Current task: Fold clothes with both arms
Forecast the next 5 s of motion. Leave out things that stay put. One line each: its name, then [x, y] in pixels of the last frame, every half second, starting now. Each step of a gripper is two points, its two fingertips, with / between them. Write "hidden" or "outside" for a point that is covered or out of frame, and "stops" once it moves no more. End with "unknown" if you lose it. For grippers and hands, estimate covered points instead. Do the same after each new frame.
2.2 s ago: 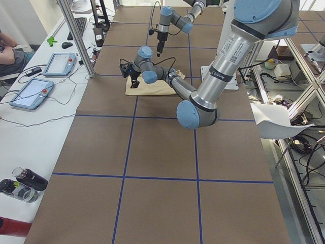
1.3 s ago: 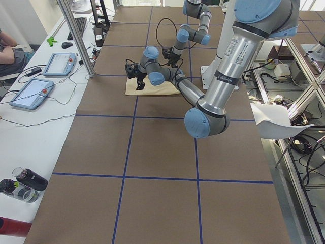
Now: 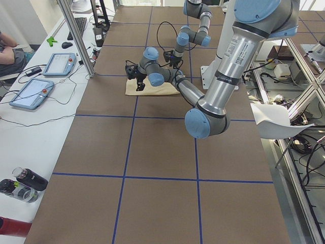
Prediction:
robot's right gripper: [174, 75]/[170, 67] [174, 74]/[171, 66] [174, 67]/[171, 60] [174, 63]/[171, 55] [165, 69]/[162, 61] [160, 74]/[157, 68] [158, 75]/[156, 70] [158, 75]/[156, 71] [157, 76]/[156, 71] [157, 75]/[155, 71] [155, 73]/[153, 69]

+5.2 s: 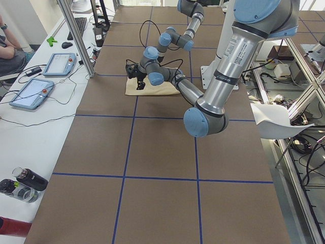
robot's right gripper: [155, 73]/[153, 68] [154, 72]/[153, 68] [155, 69]/[154, 65] [153, 66]/[152, 63] [146, 68]/[145, 65] [144, 71]/[143, 69] [145, 72]/[144, 70] [145, 71]/[145, 71] [145, 67]/[145, 67] [145, 65]/[145, 64] [148, 64]/[148, 60]

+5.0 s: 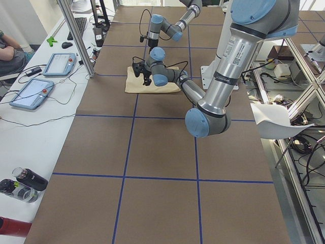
robot's left gripper: [141, 86]/[137, 74] [158, 84]/[153, 72] [172, 87]/[167, 76] [176, 89]/[171, 79] [178, 91]/[173, 81] [178, 92]/[173, 82] [178, 92]/[174, 84] [176, 88]/[176, 87] stops
robot's right gripper: [149, 64]/[149, 60] [154, 62]/[156, 61] [157, 62]/[161, 61] [158, 62]/[161, 61] [158, 62]/[162, 61] [158, 62]/[162, 61] [158, 62]/[162, 61] [159, 62]/[163, 61] [167, 68]/[171, 66] [173, 70]/[178, 67] [175, 74]/[179, 69]

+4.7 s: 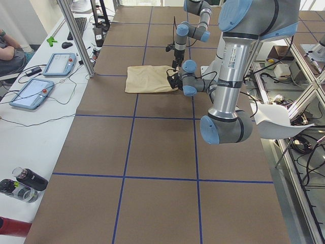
pale yellow garment: [152, 79] [152, 79] [152, 79] [152, 79] [152, 79] [152, 79] [152, 79] [156, 79] [161, 78] stops
robot's left gripper: [176, 87]/[176, 86] [176, 87]/[176, 86] [176, 87]/[176, 87] [176, 87]/[176, 87] [176, 88]/[176, 88] [176, 88]/[176, 88] [176, 88]/[176, 88] [177, 87]/[177, 87] [186, 82]/[186, 81] [193, 77]/[192, 77] [183, 78]/[183, 78]
robot's right gripper: [174, 72]/[179, 67] [174, 75]/[179, 70] [174, 76]/[179, 70] [175, 76]/[180, 71] [176, 76]/[179, 72] [176, 75]/[178, 72] [177, 73]/[178, 73] [179, 72]/[179, 72] [185, 69]/[185, 68] [187, 66]/[187, 65] [177, 60]/[177, 60]

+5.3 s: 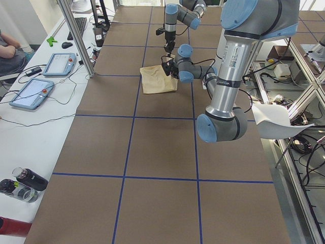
pale yellow garment: [160, 78] [157, 78] [155, 78] [154, 79] stops
robot's left gripper: [174, 77]/[173, 76] [159, 76]/[159, 76] [152, 81]/[152, 80] [150, 83]/[149, 83] [148, 85]/[148, 85] [148, 83]/[148, 82] [149, 86]/[146, 79] [146, 88]/[141, 77] [143, 91]/[139, 79] [128, 104]/[129, 92] [117, 120]/[120, 108]
robot's right gripper: [171, 58]/[171, 58] [157, 58]/[158, 58] [148, 62]/[148, 62] [145, 65]/[145, 65] [144, 66]/[144, 66] [143, 67]/[144, 66] [142, 67]/[145, 65] [141, 66]/[147, 63] [142, 61]/[147, 56] [142, 43]/[143, 36] [145, 32]/[146, 26]

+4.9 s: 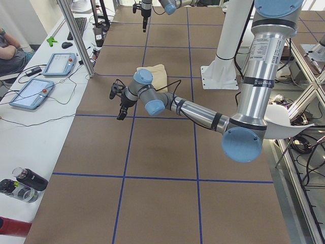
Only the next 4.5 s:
robot's left gripper: [120, 117]/[122, 105] [114, 128]/[118, 115] [114, 140]/[120, 127] [107, 156]/[117, 144] [112, 172]/[125, 158] [132, 168]/[140, 152] [142, 169]/[148, 152] [142, 177]/[148, 160] stops
robot's right gripper: [144, 34]/[145, 27] [145, 27]/[146, 21] [146, 21]/[146, 15] [151, 15]/[151, 10] [155, 12]/[155, 8] [159, 13]/[158, 9] [162, 13]/[162, 10] [163, 11]/[163, 7] [163, 7]/[163, 3] [162, 5]/[163, 2]

